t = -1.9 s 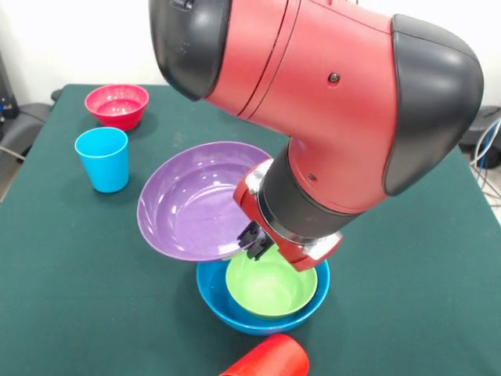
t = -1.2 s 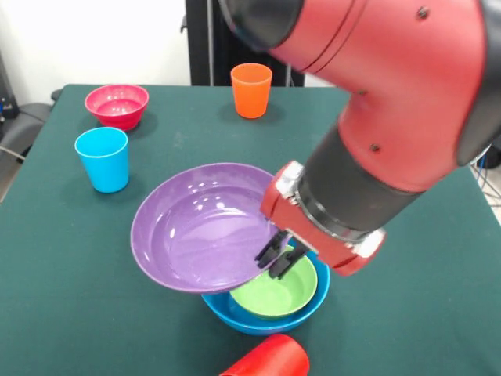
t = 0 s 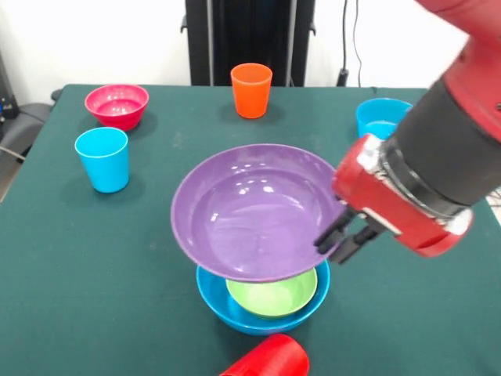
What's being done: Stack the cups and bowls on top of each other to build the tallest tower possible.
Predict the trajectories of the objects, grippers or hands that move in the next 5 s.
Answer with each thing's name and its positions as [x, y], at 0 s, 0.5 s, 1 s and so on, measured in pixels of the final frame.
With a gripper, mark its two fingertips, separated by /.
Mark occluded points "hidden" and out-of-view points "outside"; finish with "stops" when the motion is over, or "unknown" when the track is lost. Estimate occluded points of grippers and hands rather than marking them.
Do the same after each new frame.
purple bowl: [259, 213] [315, 211] [353, 218] [365, 231] [327, 250] [293, 259] [285, 260] [284, 260] [285, 260] [282, 259] [263, 255]
robot gripper: [319, 248]/[334, 260] [375, 247]/[391, 259] [411, 255]/[428, 267] [420, 268]/[436, 280] [379, 288]/[395, 301] [344, 299]/[359, 312] [338, 299]/[353, 313] [337, 299]/[352, 313] [337, 299]/[352, 313] [334, 298]/[348, 312] [315, 295]/[329, 307]

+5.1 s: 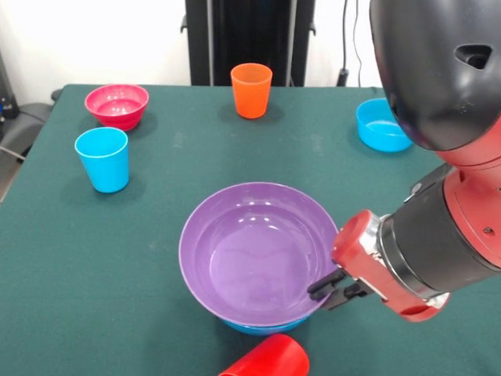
purple bowl: [259, 255] [253, 253] [259, 255] [265, 255] [272, 255] [273, 256] [273, 258] [275, 264] [261, 263] [255, 263] [254, 262]
robot gripper: [311, 294]/[325, 306] [305, 292]/[319, 305] [310, 293]/[325, 305] [317, 293]/[332, 305] [325, 292]/[340, 305] [325, 293]/[340, 305] [325, 296]/[341, 308] [326, 304]/[341, 316] [312, 302]/[328, 314] [307, 302]/[322, 313] [306, 302]/[321, 313]

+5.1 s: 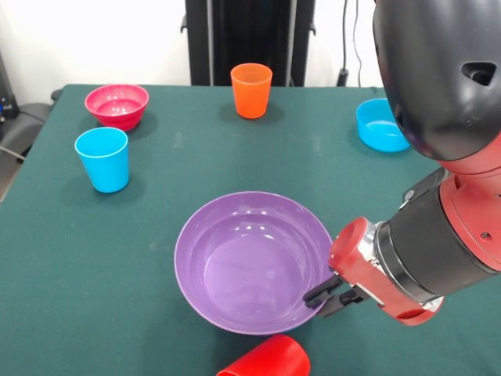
purple bowl: [254, 262] [254, 262] [255, 262] [255, 262] [257, 263] [266, 260] [260, 261] stops
robot gripper: [306, 302]/[321, 313] [307, 302]/[321, 313] [308, 302]/[323, 313] [308, 302]/[323, 313] [306, 300]/[324, 314] [294, 291]/[333, 321] [294, 291]/[333, 321] [298, 291]/[338, 321] [322, 287]/[364, 320] [358, 273]/[404, 306] [392, 248]/[444, 279]

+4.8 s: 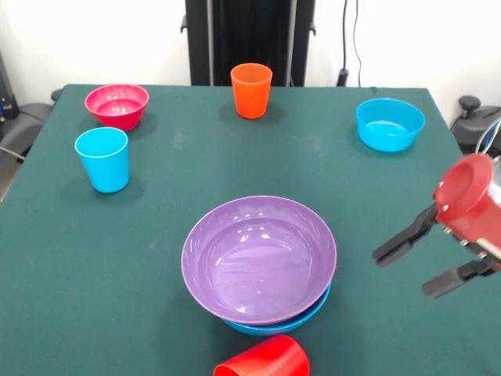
robot gripper: [377, 258]/[426, 291] [414, 232]/[471, 261] [479, 218]/[499, 244] [494, 237]/[499, 254] [485, 266]/[499, 269] [434, 282]/[487, 273] [415, 266]/[468, 255] [427, 218]/[484, 209] [431, 186]/[496, 178] [422, 201]/[488, 196] [426, 212]/[493, 206]

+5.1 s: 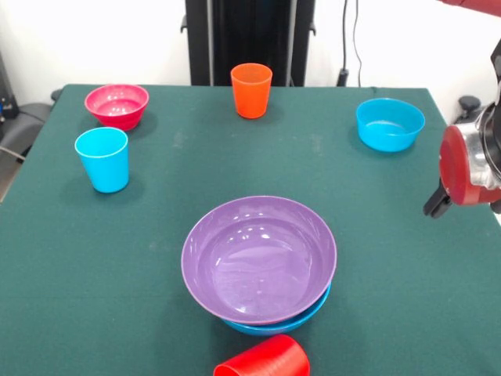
robot gripper: [428, 213]/[495, 208] [438, 224]/[499, 218] [421, 237]/[487, 230] [390, 242]/[456, 233] [358, 244]/[425, 234] [341, 240]/[406, 231] [294, 225]/[360, 215] [229, 221]/[301, 205] [228, 243]/[299, 227] [298, 265]/[364, 247] [363, 276]/[423, 262]

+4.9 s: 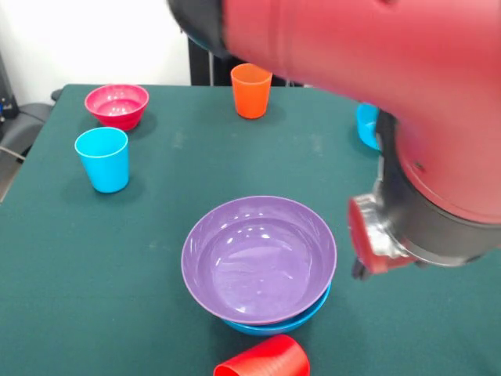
robot gripper: [359, 275]/[419, 262] [381, 278]/[438, 265] [366, 270]/[424, 259] [363, 273]/[424, 265] [344, 311]/[404, 303] [311, 308]/[370, 301] [292, 297]/[351, 292] [298, 290]/[359, 284] [314, 283]/[372, 278] [329, 279]/[382, 273] [312, 267]/[362, 260]

